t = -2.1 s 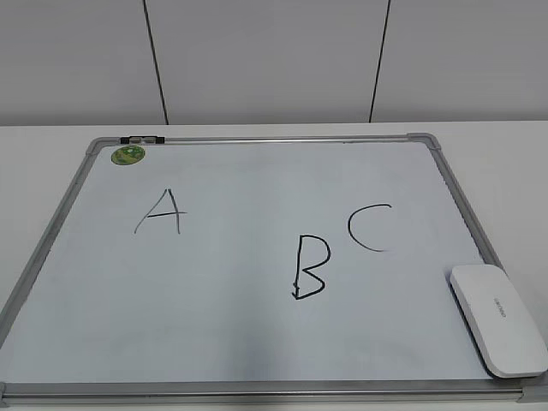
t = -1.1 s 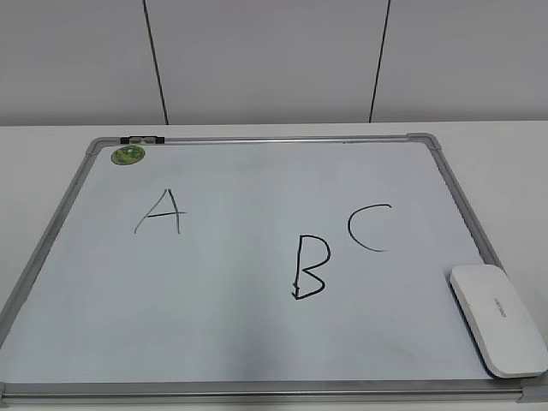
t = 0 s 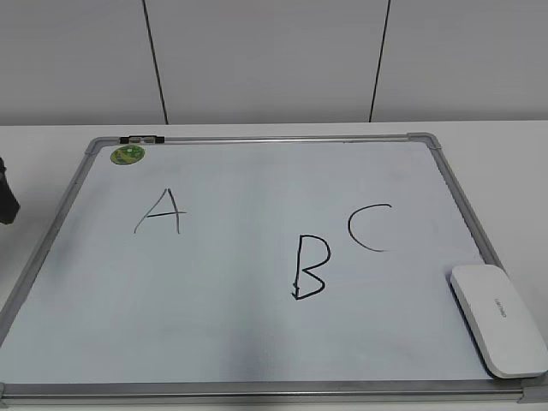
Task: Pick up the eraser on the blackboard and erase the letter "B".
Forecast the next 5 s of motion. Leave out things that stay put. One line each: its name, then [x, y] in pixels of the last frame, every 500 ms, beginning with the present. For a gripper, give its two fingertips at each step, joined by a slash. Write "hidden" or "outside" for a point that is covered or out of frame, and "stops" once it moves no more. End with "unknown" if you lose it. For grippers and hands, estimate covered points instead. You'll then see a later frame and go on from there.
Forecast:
robot's left gripper: [27, 184]/[76, 188] [67, 208]/[106, 208] [78, 202]/[111, 200] [82, 202]/[107, 201] [85, 214]/[109, 212] [91, 219]/[109, 217] [100, 218]/[105, 217] stops
robot's right gripper: outside outside outside outside outside outside outside outside outside outside [527, 287]/outside

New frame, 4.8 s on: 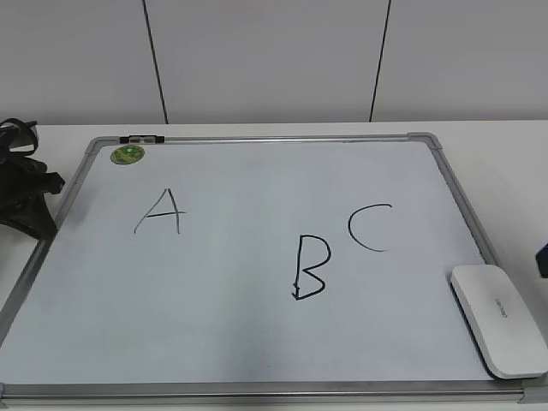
white eraser: [499, 320] [499, 320] [499, 320] [497, 305] [492, 271] [393, 225] [340, 247] [321, 250] [315, 234] [312, 226] [317, 237]
robot's right gripper: outside [497, 323]/outside [474, 325]/[532, 318] [467, 324]/[519, 320] [461, 277]/[511, 273] [367, 229]/[409, 215] [309, 252]/[348, 243] [299, 255]/[335, 245] [295, 234]/[329, 223] [294, 235]/[327, 221] [295, 245]/[326, 226]

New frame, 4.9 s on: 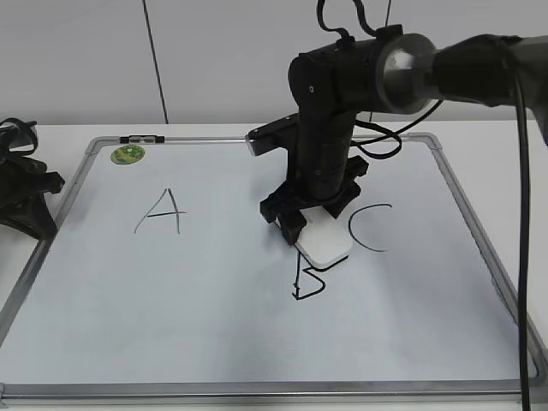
white eraser: [313, 231] [339, 269] [329, 288] [317, 294] [307, 292] [317, 271] [337, 253] [324, 263] [311, 272] [312, 265] [316, 252]
robot's right gripper: [291, 241]/[323, 223] [317, 276]/[352, 255] [308, 297]/[340, 272] [294, 310]/[323, 280] [289, 305]/[317, 276] [301, 282]/[330, 258] [320, 263]/[350, 242] [325, 259]/[354, 238] [293, 282]/[321, 256] [268, 286]/[297, 260] [312, 202]/[343, 182]

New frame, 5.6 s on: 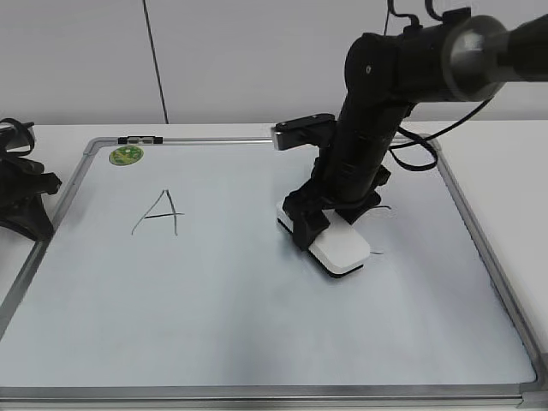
white eraser: [322, 236] [318, 244] [288, 256] [287, 255] [331, 190] [411, 173] [462, 199] [456, 206] [450, 213] stops
robot's left gripper: [100, 221]/[102, 221] [100, 221]/[102, 221] [100, 221]/[102, 221] [100, 221]/[102, 221] [100, 221]/[102, 221] [100, 221]/[102, 221] [100, 221]/[102, 221] [100, 221]/[102, 221] [100, 221]/[102, 221] [99, 221]/[103, 221] [87, 192]/[112, 189]
robot's right gripper: [301, 241]/[332, 227] [298, 255]/[328, 239] [259, 273]/[288, 252] [269, 267]/[298, 245] [296, 181]/[327, 160] [389, 177]/[426, 165] [439, 199]/[480, 195] [430, 205]/[469, 205] [426, 215]/[465, 215] [423, 200]/[468, 199] [440, 139]/[487, 134]

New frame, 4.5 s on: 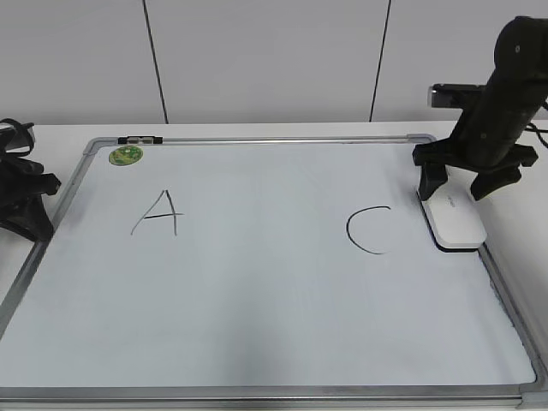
robot's left gripper: [99, 221]/[103, 221] [86, 189]/[112, 186] [47, 111]/[81, 107] outside outside outside outside outside outside outside outside
robot's right gripper: [423, 198]/[469, 197] [442, 138]/[489, 133] [478, 93]/[533, 87] outside outside outside outside outside outside outside outside

